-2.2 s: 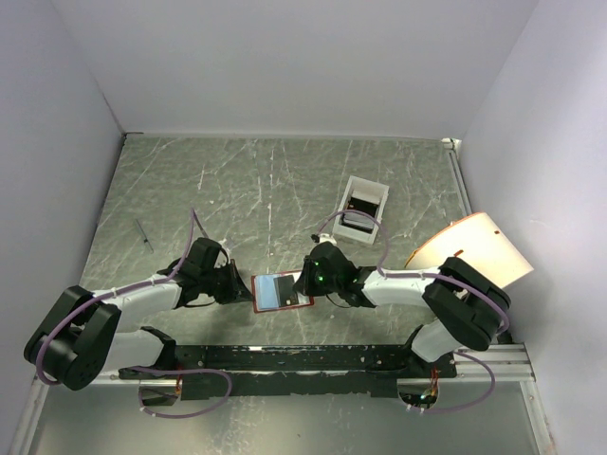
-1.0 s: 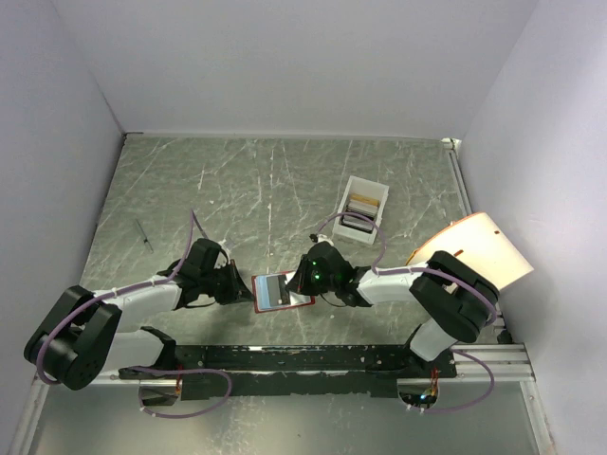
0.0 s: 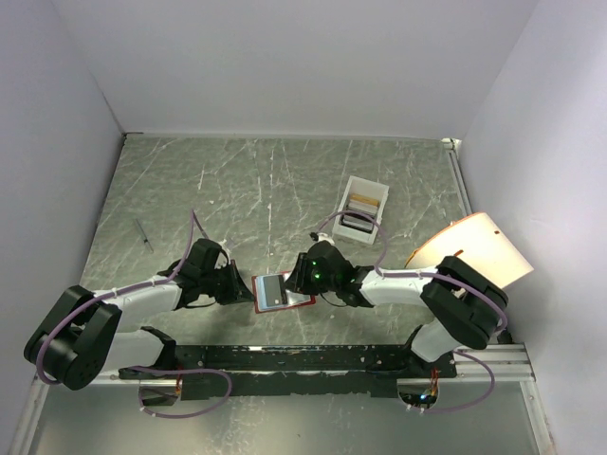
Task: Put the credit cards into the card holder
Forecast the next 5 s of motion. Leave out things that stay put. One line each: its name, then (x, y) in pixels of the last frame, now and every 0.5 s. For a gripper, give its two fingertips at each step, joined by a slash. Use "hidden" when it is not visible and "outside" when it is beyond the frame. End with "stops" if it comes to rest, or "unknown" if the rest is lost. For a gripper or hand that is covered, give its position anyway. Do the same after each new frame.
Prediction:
black credit card: (275, 290) (275, 290) (271, 291) (270, 291) (269, 290) (268, 290) (268, 290) (274, 289) (283, 289) (292, 289) (292, 289)
robot's left gripper: (254, 298)/(254, 298) (254, 297)/(254, 297) (253, 296)/(253, 296) (248, 288)/(256, 285) (254, 286)/(264, 282) (255, 286)/(266, 282) (260, 284)/(270, 279) (263, 282)/(273, 277) (270, 285)/(280, 280) (280, 288)/(291, 284) (283, 287)/(294, 283)
robot's right gripper: (284, 285)/(290, 286) (281, 289)/(285, 289) (278, 291)/(282, 291) (280, 282)/(284, 282) (280, 287)/(282, 287) (279, 287)/(281, 287) (278, 287)/(280, 287) (286, 284)/(289, 284) (304, 278)/(308, 278) (325, 255)/(328, 255) (339, 235)/(343, 235)

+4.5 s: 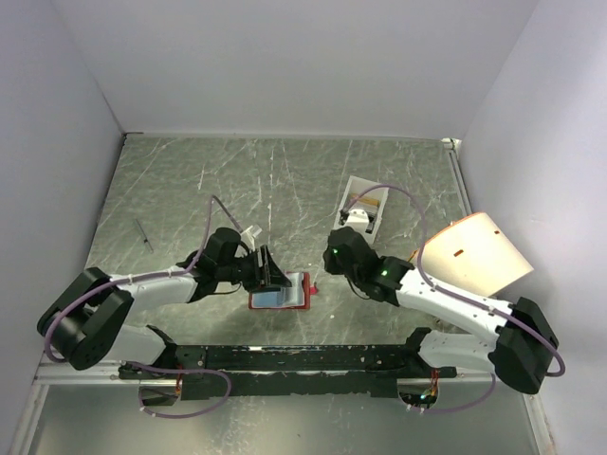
robot's left gripper: (280, 288)/(291, 284) (283, 287)/(294, 283) (265, 275)/(278, 273) (250, 278)/(264, 276) stops
robot's right gripper: (325, 254)/(329, 254) (339, 235)/(344, 235) (343, 213)/(350, 211) (351, 212)/(358, 206) (355, 216)/(362, 209) (360, 213)/(366, 206) (363, 206)/(369, 200) (362, 204)/(369, 196) (363, 200)/(368, 195) (364, 196)/(369, 191) (365, 194)/(366, 193)

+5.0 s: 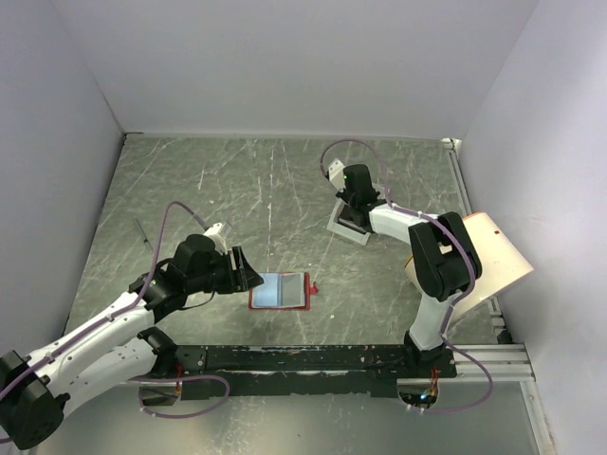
black credit card: (355, 216) (355, 216) (355, 216) (355, 215) (355, 213) (356, 211) (357, 210) (356, 206) (344, 201) (303, 240) (295, 266)
robot's left gripper: (248, 281)/(263, 279) (249, 282)/(264, 280) (249, 282)/(264, 281) (249, 284)/(265, 282) (251, 283)/(266, 281) (251, 281)/(266, 279) (250, 279)/(265, 278) (249, 281)/(261, 279) (255, 288)/(255, 288) (258, 297)/(258, 297) (257, 301)/(257, 301)
robot's right gripper: (365, 194)/(366, 192) (353, 205)/(362, 196) (350, 217)/(362, 204) (351, 223)/(363, 209) (353, 218)/(362, 208) (356, 212)/(359, 208) (362, 200)/(362, 199) (363, 185)/(364, 184) (343, 188)/(344, 188) (308, 247)/(309, 247) (297, 277)/(298, 277)

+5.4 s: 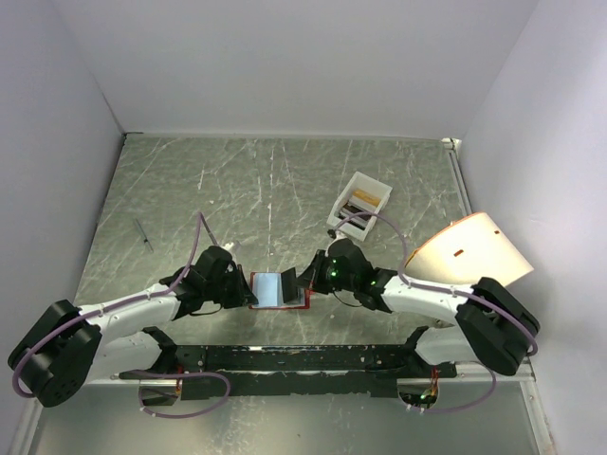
robot's left gripper: (257, 301)/(257, 301) (257, 301)/(257, 301) (256, 302)/(256, 302) (255, 303)/(255, 303) (255, 304)/(255, 304) (247, 291)/(249, 290) (243, 300)/(244, 300) stops

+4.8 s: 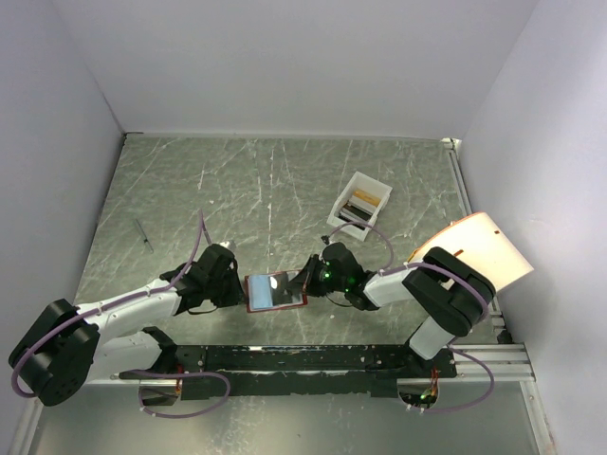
robot's left gripper: (247, 300)/(247, 300) (247, 300)/(247, 300) (248, 301)/(248, 301) (248, 301)/(248, 301) (250, 302)/(250, 302) (251, 303)/(251, 303) (254, 302)/(254, 302) (251, 299)/(254, 298) (241, 280)/(263, 277) (242, 272)/(264, 273) (242, 273)/(263, 275)
robot's right gripper: (287, 286)/(287, 286) (289, 282)/(290, 282) (288, 283)/(289, 283) (287, 287)/(288, 287) (282, 285)/(288, 287) (278, 284)/(287, 286) (271, 289)/(279, 290) (270, 287)/(278, 286) (283, 243)/(294, 239) (342, 201)/(353, 198) (355, 202)/(363, 197)

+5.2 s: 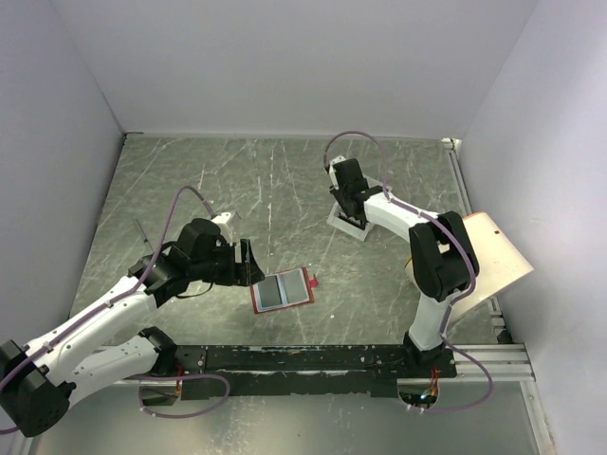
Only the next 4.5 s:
robot's right gripper: (352, 207)/(359, 203) (352, 210)/(357, 207) (355, 208)/(358, 206) (360, 204)/(364, 202) (352, 214)/(362, 206) (355, 211)/(365, 202) (360, 200)/(368, 192) (364, 195)/(373, 187) (373, 183)/(382, 176) (371, 185)/(379, 179)

